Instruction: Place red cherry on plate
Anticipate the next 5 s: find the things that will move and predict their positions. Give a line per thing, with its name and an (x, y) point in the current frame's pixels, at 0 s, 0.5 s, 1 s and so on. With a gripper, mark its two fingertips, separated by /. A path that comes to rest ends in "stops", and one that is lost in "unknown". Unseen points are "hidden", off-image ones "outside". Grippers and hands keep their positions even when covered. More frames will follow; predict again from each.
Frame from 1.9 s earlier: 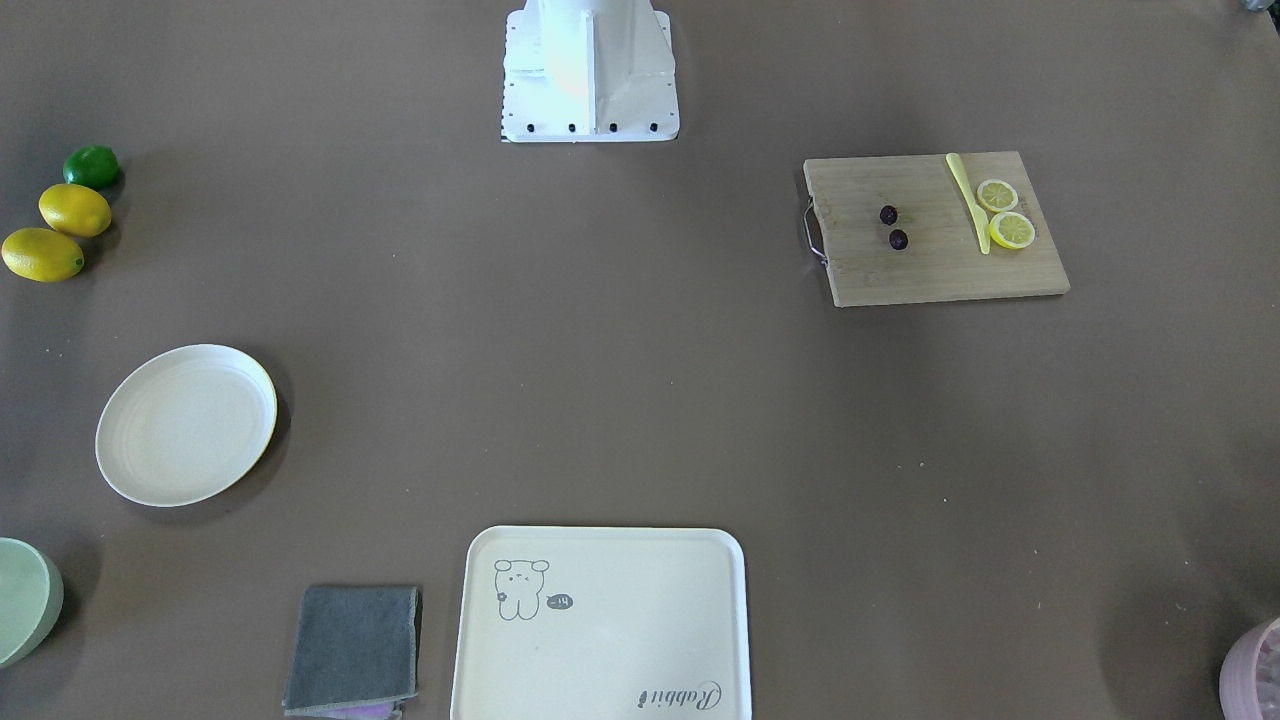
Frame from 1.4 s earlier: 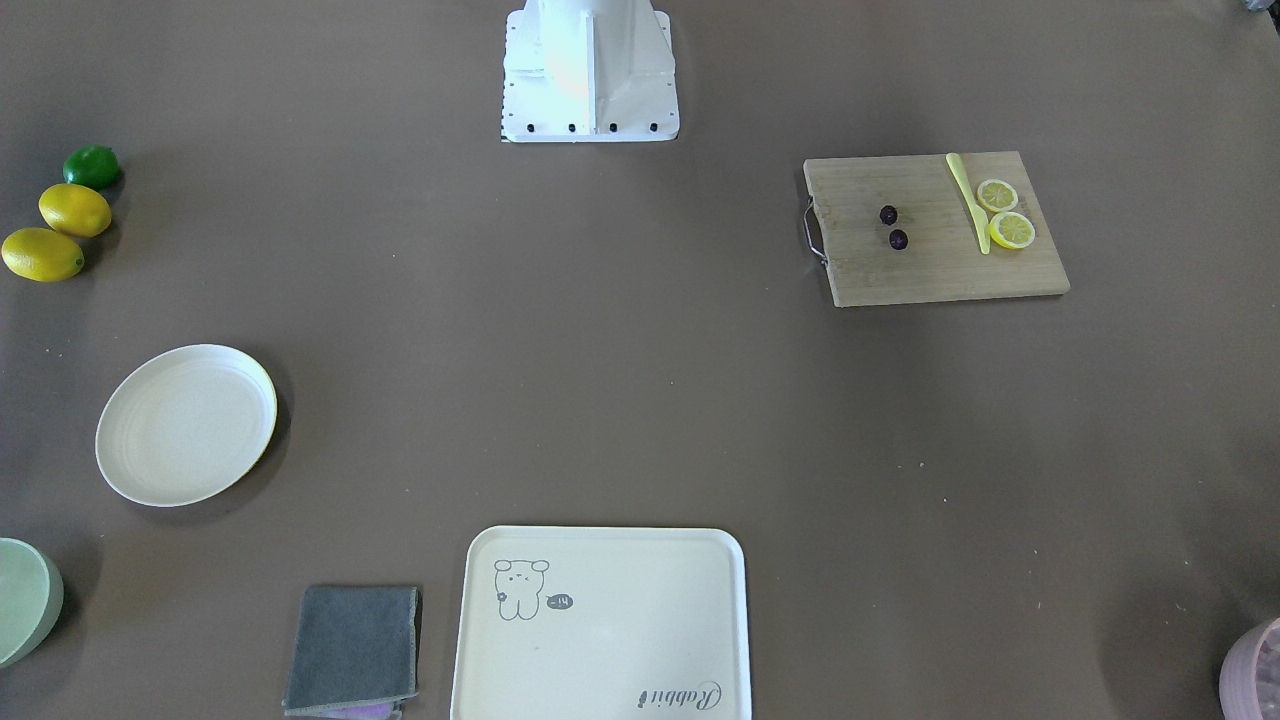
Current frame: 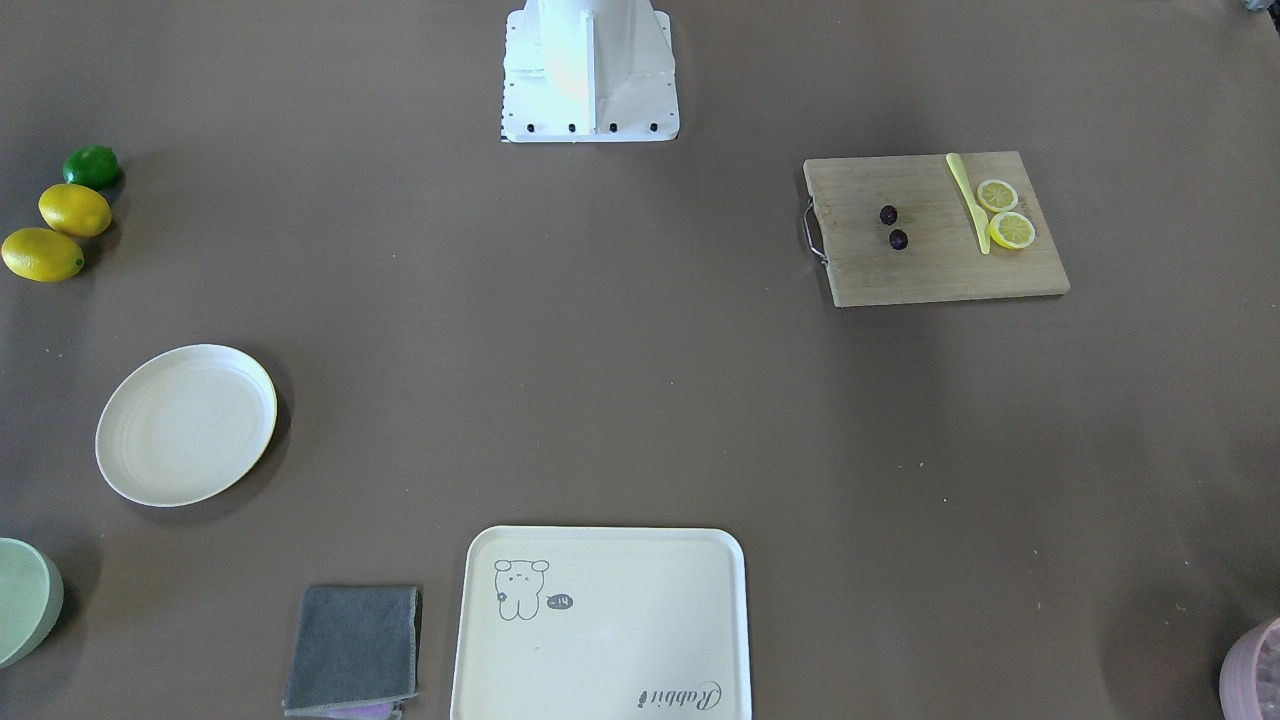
round cream plate: (186, 424) (186, 424) (186, 424) (186, 424) (186, 424) (186, 424) (186, 424) (186, 424) (191, 424) (202, 423) (243, 414)
robot's right gripper: outside outside outside outside outside (28, 348)/outside (101, 388)/(29, 397) (120, 412)/(54, 420) (135, 416)/(73, 424) (123, 420)/(106, 422) (144, 423)/(139, 424)

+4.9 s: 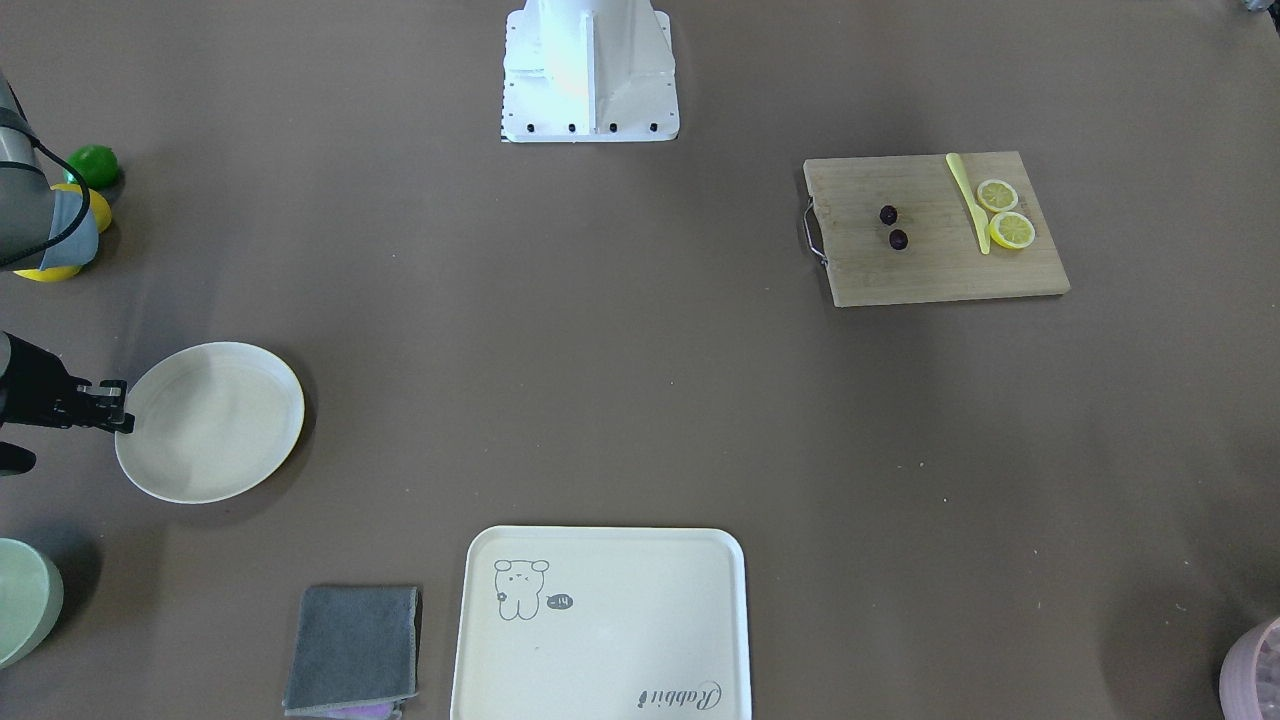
round cream plate: (210, 422) (337, 392) (440, 361) (504, 326) (569, 291) (594, 279) stops
pair of dark red cherries: (894, 228) (894, 228) (894, 228) (894, 228) (894, 228) (894, 228) (894, 228) (889, 225) (882, 222) (875, 219) (762, 231)
robot's left gripper: outside outside/(1278, 183) (1183, 215)/(1123, 207) (1036, 231)/(980, 226) (957, 233)/(902, 229) (935, 232)/(884, 229) (930, 237)/(883, 235) (923, 244)/(881, 242) (905, 245)/(887, 245) (885, 235)/(876, 234) (780, 239)/(770, 239)
robot's right gripper: (131, 423)/(125, 424) (225, 405)/(221, 405) (385, 338)/(382, 338) (472, 290)/(469, 290) (514, 271)/(511, 271) (527, 266)/(524, 266) (534, 264)/(525, 264) (553, 261)/(496, 263) (548, 265)/(487, 267) (522, 263)/(460, 265) (415, 283)/(351, 284)

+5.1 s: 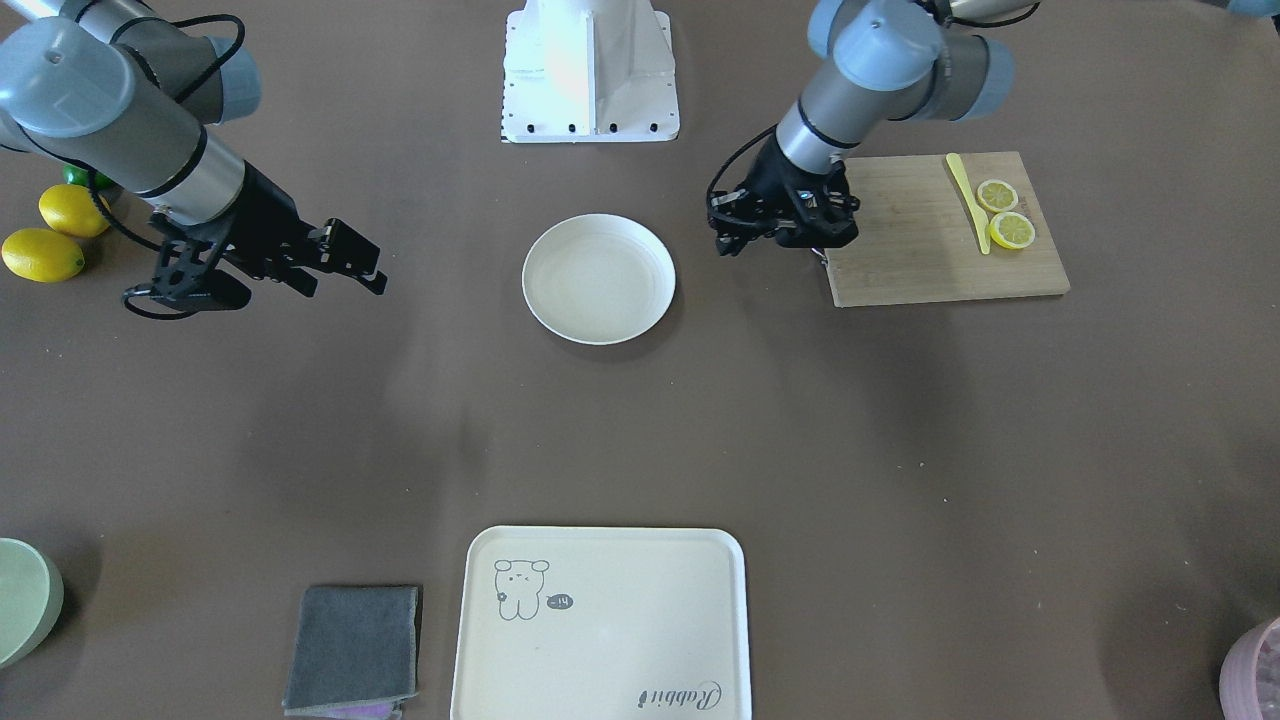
pair of dark red cherries: (722, 236) (670, 249) (617, 263) (580, 272) stops
robot's left gripper: (734, 250)/(726, 250) (629, 267)/(621, 267) (600, 270)/(582, 271) (652, 261)/(587, 262) (797, 271)/(728, 265) (1047, 290)/(972, 271) outside/(1232, 276) outside outside outside/(1272, 228) outside/(1269, 224)
robot's right gripper: (383, 287)/(319, 290) (322, 293)/(257, 295) (300, 289)/(236, 291) (289, 290)/(224, 292) (206, 304)/(137, 310) (76, 319)/outside outside outside outside stops

